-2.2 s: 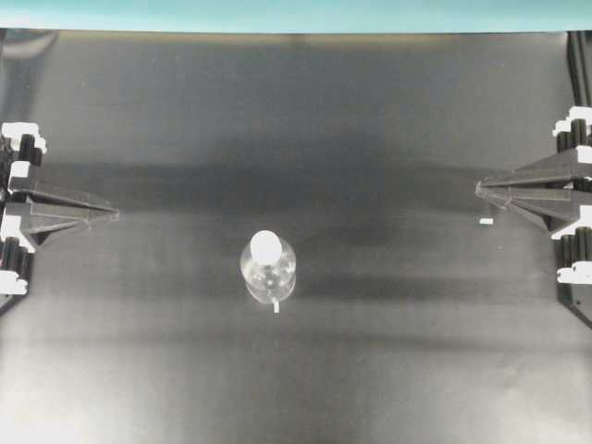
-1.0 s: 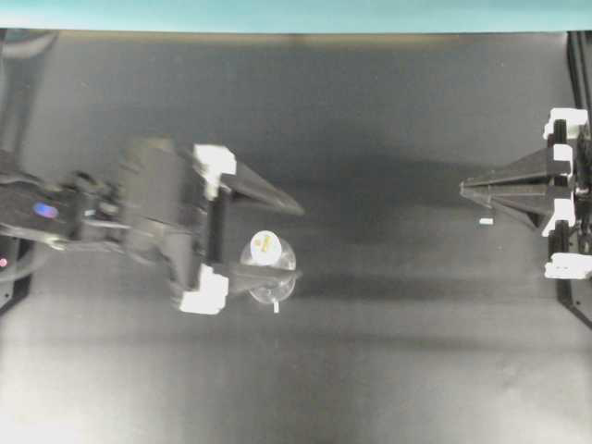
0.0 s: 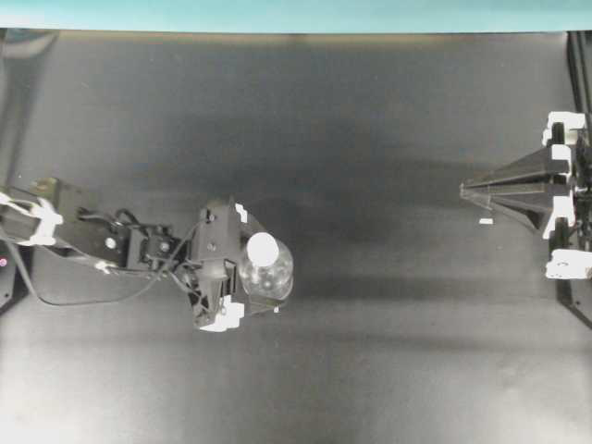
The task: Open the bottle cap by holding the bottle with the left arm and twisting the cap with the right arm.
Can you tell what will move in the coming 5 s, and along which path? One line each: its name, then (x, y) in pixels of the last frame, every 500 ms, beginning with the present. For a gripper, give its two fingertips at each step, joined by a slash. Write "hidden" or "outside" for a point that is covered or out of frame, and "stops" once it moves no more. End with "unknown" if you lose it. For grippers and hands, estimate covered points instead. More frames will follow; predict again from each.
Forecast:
robot's left gripper: (304, 243)/(302, 303) (304, 250)/(303, 301) (305, 250)/(304, 301) (304, 250)/(302, 302) (303, 250)/(301, 302) (303, 250)/(301, 302) (303, 253)/(300, 305) (303, 251)/(301, 303) (302, 250)/(301, 301) (299, 255)/(297, 306) (300, 256)/(297, 307)
robot's right gripper: (472, 196)/(472, 187) (477, 224)/(478, 216) (435, 263)/(456, 208) (317, 266)/(347, 207) (258, 280)/(285, 221) (253, 272)/(276, 222) (263, 247)/(266, 240) (258, 284)/(274, 232) (263, 281)/(278, 222) (267, 269)/(282, 208) (268, 282)/(281, 223)

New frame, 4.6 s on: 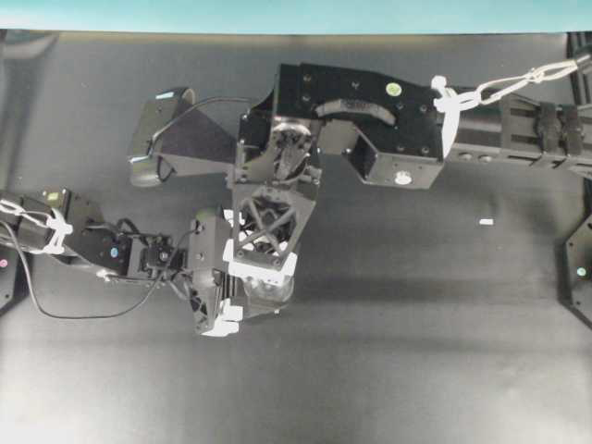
robot's right gripper: (266, 268)/(281, 207) (267, 280)/(280, 224) (268, 268)/(275, 233) (278, 271)/(263, 239) (284, 273)/(266, 242) (309, 290)/(275, 233) (292, 261)/(312, 197) (262, 244)/(309, 198) (246, 278)/(292, 229) (258, 266)/(281, 240) (270, 269)/(282, 238)

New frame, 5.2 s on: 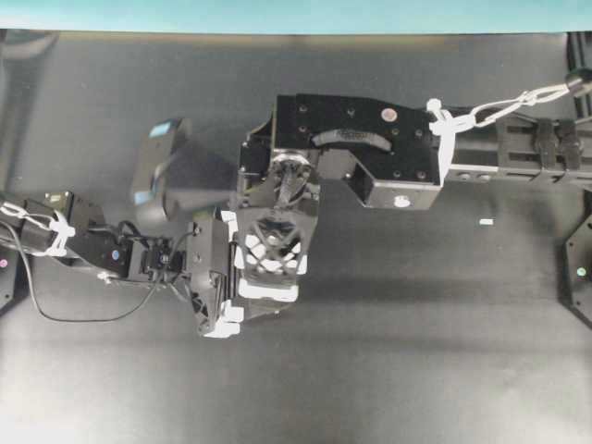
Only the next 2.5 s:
clear plastic bottle: (268, 270) (267, 273) (270, 278) stops
white bottle cap: (265, 249) (265, 253) (265, 258) (267, 260) (267, 263) (265, 265)
robot's left gripper: (298, 259)/(296, 310) (298, 263)/(295, 314) (299, 268)/(295, 319) (301, 273)/(297, 324) (301, 276)/(296, 328) (298, 277)/(294, 328)
robot's right gripper: (275, 270)/(279, 237) (279, 271)/(263, 240) (286, 266)/(258, 244) (294, 267)/(265, 246) (312, 272)/(257, 231) (316, 260)/(274, 202)

